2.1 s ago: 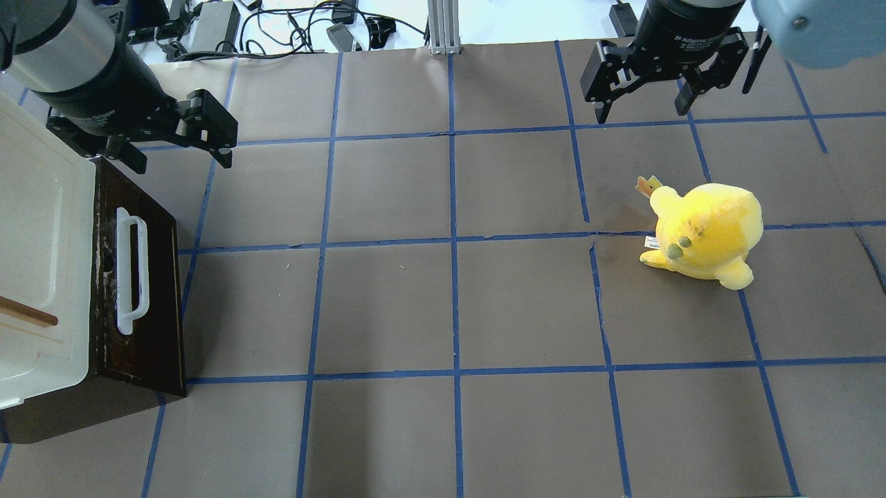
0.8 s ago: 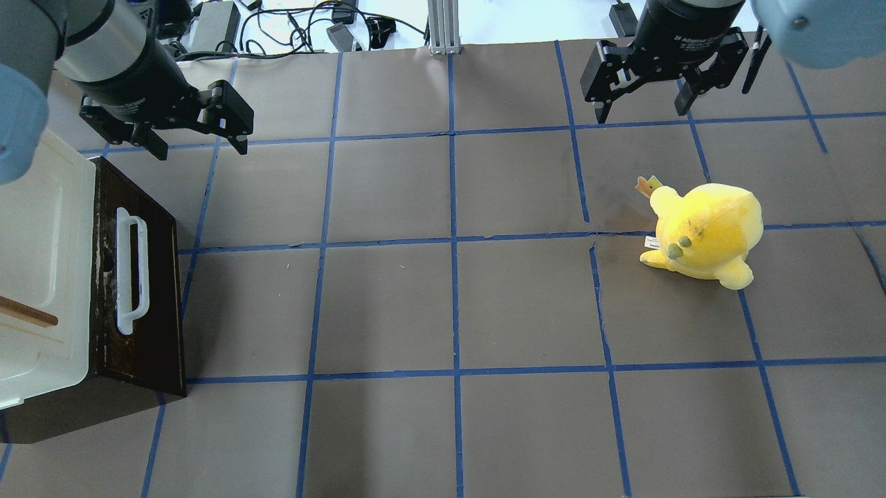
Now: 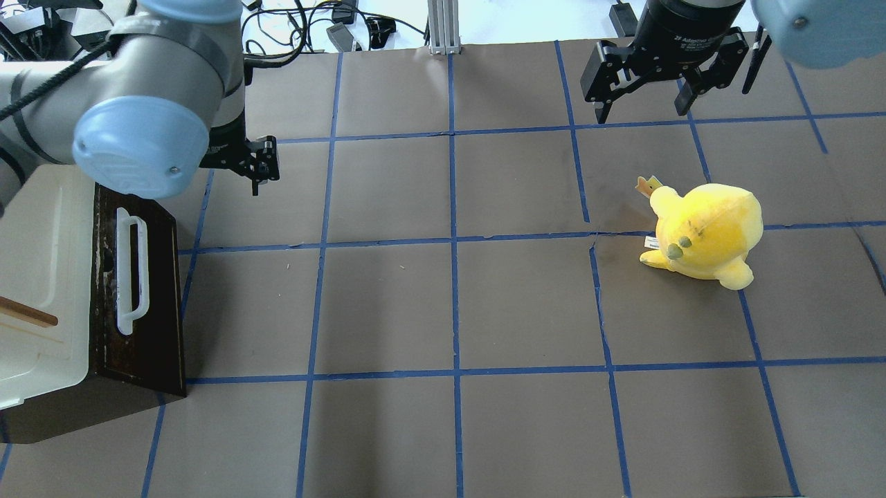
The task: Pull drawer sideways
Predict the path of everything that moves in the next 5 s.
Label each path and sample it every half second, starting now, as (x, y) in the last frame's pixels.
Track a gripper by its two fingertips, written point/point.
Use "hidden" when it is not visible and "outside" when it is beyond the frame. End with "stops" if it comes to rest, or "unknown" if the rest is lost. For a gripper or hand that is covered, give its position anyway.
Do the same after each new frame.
robot's left gripper: (182, 187)/(252, 189) (158, 229)/(224, 243) (149, 240)/(207, 266) (140, 236)/(192, 267) (139, 243)/(190, 271) (136, 251)/(186, 277) (124, 259)/(175, 284) (121, 263)/(171, 288) (112, 262)/(156, 285) (113, 263)/(150, 282) (118, 267)/(141, 278)

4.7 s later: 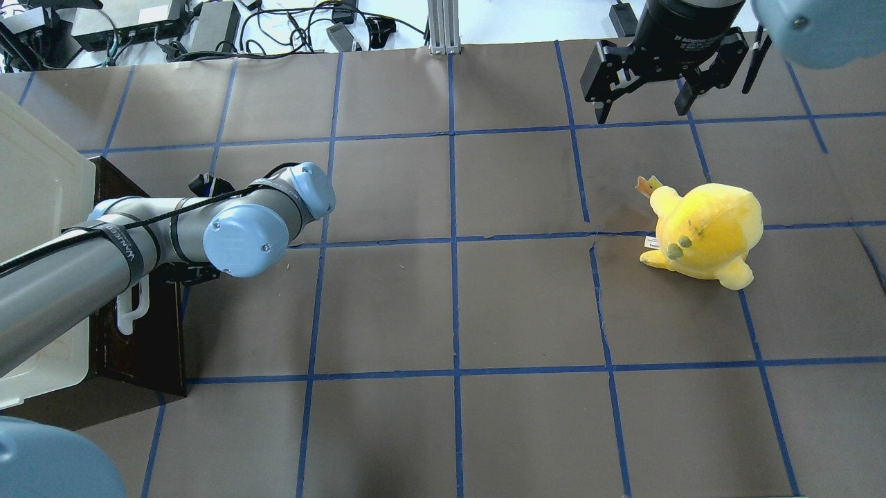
dark wooden drawer with white handle: (78, 281) (78, 281) (78, 281) (85, 279) (94, 276) (104, 274) (121, 270) (144, 266) (157, 266) stops
robot's left gripper: (116, 265)/(144, 280) (120, 268)/(141, 279) (126, 272)/(140, 279) (128, 269)/(140, 275) (136, 269)/(148, 274) (154, 262)/(166, 268) (177, 259)/(188, 265) (203, 251)/(214, 256) (209, 249)/(222, 255) (194, 239)/(232, 259) (200, 209)/(244, 232)

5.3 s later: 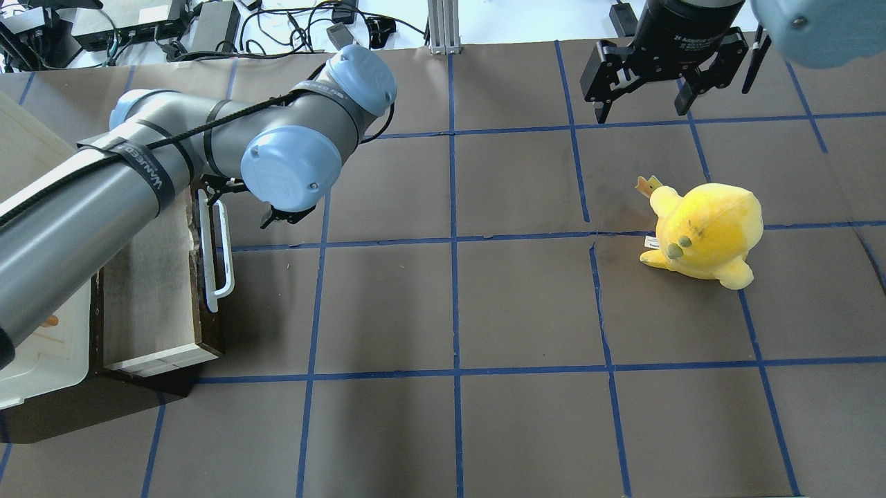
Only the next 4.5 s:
robot's left gripper: (217, 201)/(266, 219) (216, 187)/(279, 191) (198, 172)/(272, 164) (187, 166)/(262, 152) (183, 168)/(258, 154) (184, 169)/(259, 155) stops

